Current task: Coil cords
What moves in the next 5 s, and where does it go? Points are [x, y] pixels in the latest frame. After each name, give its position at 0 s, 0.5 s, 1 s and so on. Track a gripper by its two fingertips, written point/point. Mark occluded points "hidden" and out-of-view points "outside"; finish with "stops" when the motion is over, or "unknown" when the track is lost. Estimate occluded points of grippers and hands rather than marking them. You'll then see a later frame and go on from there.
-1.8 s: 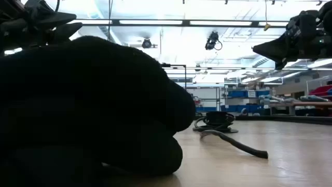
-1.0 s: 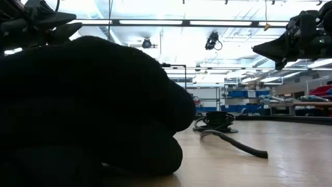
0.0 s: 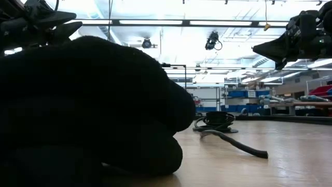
robot's left gripper: [83, 24]/[77, 17] [83, 23]/[77, 16] [83, 24]/[77, 16] [86, 30]/[82, 23] [92, 30]/[89, 23] [112, 37]/[111, 32] [147, 36]/[147, 31] [165, 62]/[164, 59] [179, 61]/[176, 61] [184, 85]/[179, 89] [192, 95]/[187, 101]
robot's right gripper: [253, 49]/[252, 50] [253, 49]/[252, 50] [253, 49]/[252, 50] [253, 45]/[253, 47] [254, 44]/[253, 46] [251, 26]/[250, 28] [244, 49]/[243, 51] [257, 65]/[256, 67] [257, 68]/[256, 71] [263, 73]/[261, 82] [263, 90]/[262, 98]

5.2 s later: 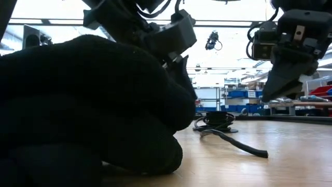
black spool: [219, 122] [219, 122] [223, 121] [225, 121] [222, 119] [224, 114] [218, 99] [210, 78] [200, 53] [191, 28] [207, 3]
black cord: [223, 132] [223, 132] [226, 132] [230, 132] [233, 132] [252, 125] [254, 107] [245, 81] [230, 50] [215, 19] [210, 1]
robot's left gripper: [198, 101]/[193, 108] [199, 106]/[195, 114] [206, 109]/[201, 118] [208, 108]/[204, 117] [215, 106]/[210, 115] [213, 107]/[213, 107] [212, 94]/[212, 94] [199, 48]/[199, 48] [187, 24]/[187, 24] [183, 22]/[183, 22] outside
robot's right gripper: [263, 94]/[262, 102] [257, 106]/[257, 114] [250, 110]/[250, 118] [244, 110]/[244, 118] [242, 108]/[242, 116] [244, 107]/[243, 116] [252, 88]/[251, 96] [241, 66]/[240, 72] [228, 40]/[227, 45] [223, 31]/[222, 35] [225, 34]/[224, 37]

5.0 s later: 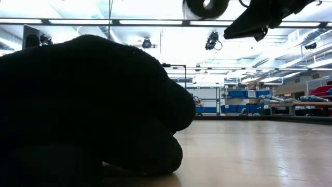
black spool: [207, 3] hidden hidden [205, 13] [203, 23] [199, 30] [193, 32] [191, 26] [191, 23] [189, 21] [187, 20]
black cord: [210, 1] hidden hidden [212, 71] [210, 74] [210, 78] [208, 78] [205, 75] [202, 73] [199, 71] [194, 69]
robot's left gripper: outside outside outside [191, 17]/[191, 17] [192, 23]/[192, 23] [189, 31]/[189, 30] [182, 30]/[182, 30] [182, 26]/[182, 26] [182, 24]/[182, 24] [180, 21]/[180, 21] [179, 20]/[179, 20]
robot's right gripper: [225, 34]/[224, 37] [225, 35]/[225, 39] [213, 32]/[213, 36] [218, 36]/[217, 40] [222, 42]/[220, 46] [226, 42]/[225, 47] [213, 28]/[211, 33] [200, 43]/[200, 48] [194, 51]/[194, 56] [189, 49]/[190, 53] [187, 47]/[188, 52]

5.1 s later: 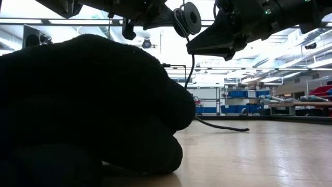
black spool: [187, 20] [187, 21] [186, 25] [184, 31] [184, 22] [183, 10] [185, 6] [186, 2] [188, 2] [192, 8] [194, 10]
black cord: [193, 69] [192, 69] [193, 66] [202, 55] [212, 69] [208, 78] [197, 80] [186, 82] [184, 84] [188, 88] [189, 89]
robot's left gripper: [179, 20]/[179, 20] [178, 23]/[178, 23] [178, 27]/[178, 27] [176, 31]/[176, 31] [176, 20]/[176, 20] outside outside outside outside [184, 9]/[184, 9] [184, 10]/[184, 9]
robot's right gripper: [187, 48]/[188, 52] [187, 50]/[187, 50] [191, 35]/[191, 35] [205, 22]/[205, 22] [225, 51]/[225, 52] [243, 70]/[240, 76] [223, 1]/[220, 11] [209, 2]/[207, 10] outside/[202, 4] [204, 3]/[203, 10] [204, 9]/[204, 10]

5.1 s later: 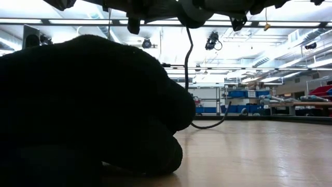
black spool: [195, 10] [196, 11] [201, 7] [207, 2] hidden hidden hidden hidden hidden hidden hidden
black cord: [189, 89] [188, 89] [186, 86] [184, 82] [184, 80] [186, 78] [184, 78] [177, 78] [174, 78] [176, 80] [177, 81]
robot's left gripper: [183, 11]/[185, 9] [181, 7]/[184, 3] outside outside outside outside outside outside outside outside outside
robot's right gripper: [204, 10]/[204, 10] [205, 12]/[205, 12] [210, 6]/[210, 6] outside outside outside outside outside outside outside outside

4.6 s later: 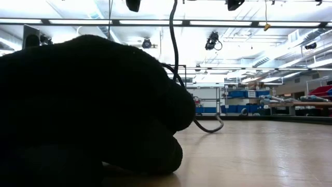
black cord: [177, 81] [177, 81] [178, 81] [179, 81] [178, 77] [177, 69] [176, 63] [176, 62] [177, 61] [177, 47] [212, 66]
robot's right gripper: outside outside outside outside outside outside [191, 1]/[190, 11] [172, 3]/[172, 13] [174, 6]/[174, 6] outside [214, 23]/[214, 23]

